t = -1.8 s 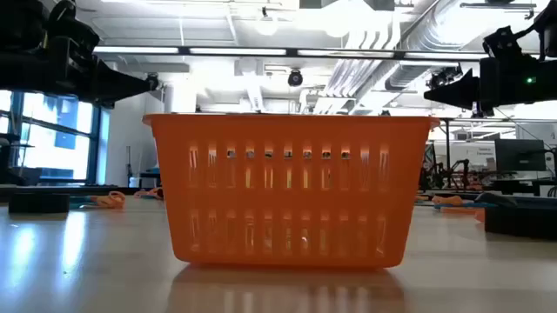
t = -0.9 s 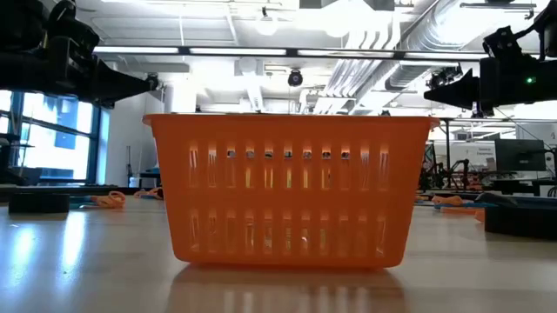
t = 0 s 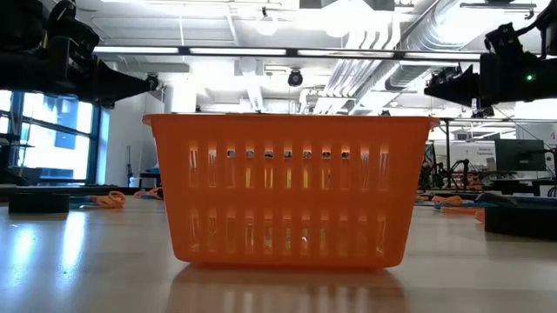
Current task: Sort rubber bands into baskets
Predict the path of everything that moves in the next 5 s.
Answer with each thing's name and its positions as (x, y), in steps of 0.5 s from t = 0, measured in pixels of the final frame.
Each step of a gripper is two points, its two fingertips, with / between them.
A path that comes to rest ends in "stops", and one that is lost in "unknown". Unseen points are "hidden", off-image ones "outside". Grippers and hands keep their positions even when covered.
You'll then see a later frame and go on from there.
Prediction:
robot's right gripper: (424, 92)/(424, 92) (422, 70)/(422, 70) (404, 88)/(404, 88) (397, 115)/(397, 116) (422, 142)/(418, 148) (485, 172)/(472, 174) (500, 205)/(481, 201) (509, 207)/(476, 201) (507, 220)/(489, 216) (490, 212)/(488, 212) (481, 198)/(477, 198)

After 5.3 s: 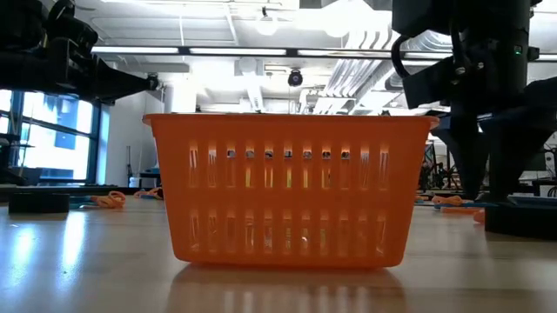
orange rubber band: (483, 217) (483, 217) (480, 210) (407, 171) (301, 110) hidden hidden hidden hidden hidden hidden
robot's left gripper: (150, 85)/(150, 85) (150, 85)/(150, 85) (150, 85)/(150, 85) (150, 84)/(150, 84) (150, 86)/(150, 86) (151, 87)/(151, 87) (151, 87)/(151, 87) (151, 87)/(151, 87) (154, 97)/(154, 97) (163, 110)/(163, 110) (176, 136)/(176, 136)
robot's right gripper: (495, 201)/(472, 197) (508, 229)/(481, 224) (491, 218)/(489, 218) (394, 140)/(394, 140) (298, 105)/(298, 105) (276, 138)/(276, 138) (278, 177)/(278, 177) (279, 186)/(280, 184) (275, 136)/(275, 136) (280, 107)/(280, 107) (321, 99)/(321, 99)

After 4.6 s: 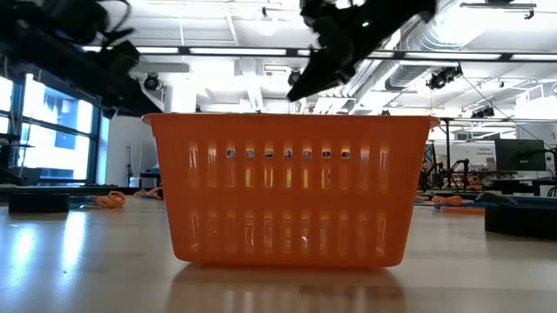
blue rubber band: hidden hidden hidden hidden hidden hidden hidden hidden hidden (232, 70) (269, 77)
robot's left gripper: (165, 119)/(165, 119) (176, 144)/(176, 144) (161, 171)/(166, 172) (152, 184)/(161, 187) (149, 195)/(157, 198) (154, 192)/(155, 193) (160, 192)/(160, 192) (178, 161)/(178, 161) (207, 106)/(207, 106) (236, 51)/(236, 51) (280, 55)/(280, 55)
robot's right gripper: (292, 98)/(292, 98) (324, 103)/(324, 103) (326, 99)/(326, 99) (326, 100)/(326, 100) (326, 100)/(326, 100) (327, 100)/(327, 100) (327, 100)/(327, 100) (327, 101)/(327, 101) (331, 106)/(331, 106) (332, 105)/(332, 105) (336, 110)/(336, 110)

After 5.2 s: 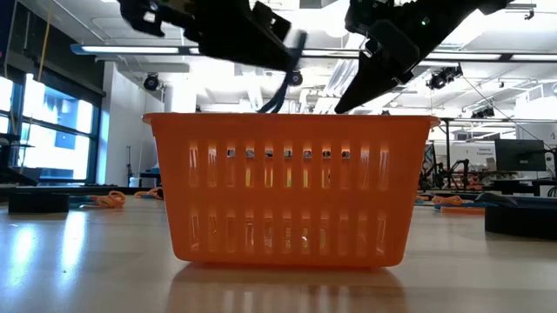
blue rubber band: (284, 80) (290, 137) (296, 193) (300, 227) stops
robot's left gripper: (295, 64)/(295, 64) (313, 112)/(313, 112) (300, 181)/(299, 181) (299, 142)/(283, 149) (274, 66)/(272, 65) (246, 76)/(246, 76) (249, 85)/(249, 85) (255, 91)/(255, 91) (258, 85)/(258, 84) stops
robot's right gripper: (337, 111)/(337, 111) (340, 118)/(340, 118) (342, 123)/(342, 123) (342, 123)/(342, 123) (340, 119)/(340, 119) (336, 116)/(336, 116) (324, 114)/(324, 114) (320, 115)/(320, 115) (324, 115)/(324, 115) (386, 140)/(386, 140) (407, 161)/(409, 159)

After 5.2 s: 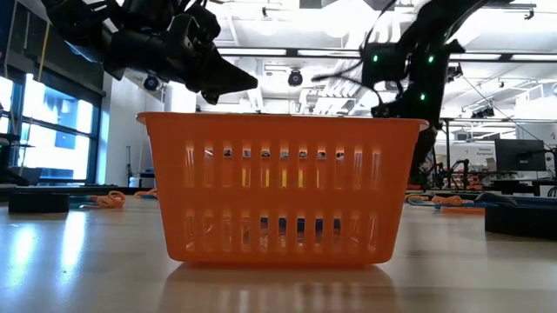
blue rubber band: (420, 202) (420, 202) (419, 202) hidden (305, 117) hidden hidden hidden hidden hidden hidden
robot's left gripper: (258, 83)/(258, 83) (256, 90)/(256, 90) (237, 103)/(237, 102) (236, 106)/(236, 106) (237, 105)/(237, 105) (237, 104)/(237, 104) (237, 104)/(237, 104) (237, 104)/(237, 104) (237, 105)/(237, 105) stops
robot's right gripper: (413, 175)/(415, 170) (421, 196)/(423, 191) (418, 195)/(418, 195) (389, 169)/(389, 169) (315, 117)/(315, 117) (296, 118)/(296, 118) (284, 159)/(284, 159) (286, 180)/(286, 180) (287, 182)/(287, 182) (285, 172)/(291, 173) (275, 140)/(275, 140)

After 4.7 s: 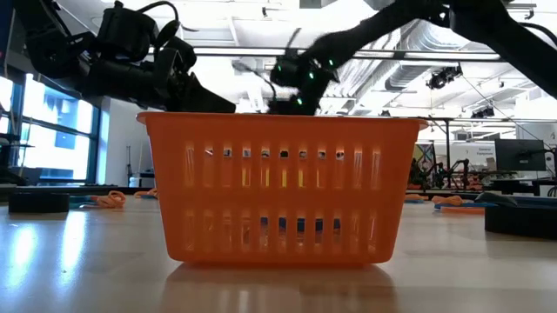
blue rubber band: (78, 201) (78, 201) (78, 201) (78, 201) (78, 201) (78, 201) (78, 201) (78, 201) (79, 199) (84, 189) (78, 190)
robot's left gripper: (236, 109)/(236, 109) (236, 109)/(236, 109) (236, 109)/(236, 109) (224, 110)/(223, 110) (140, 106)/(140, 105) (77, 147)/(69, 144) (87, 163)/(85, 163) (84, 189)/(80, 192) (80, 203)/(78, 205) (86, 184)/(86, 184) (90, 169)/(89, 170)
robot's right gripper: (279, 156)/(284, 157) (278, 140)/(278, 140) (331, 129)/(331, 129) (365, 121)/(365, 121) stops

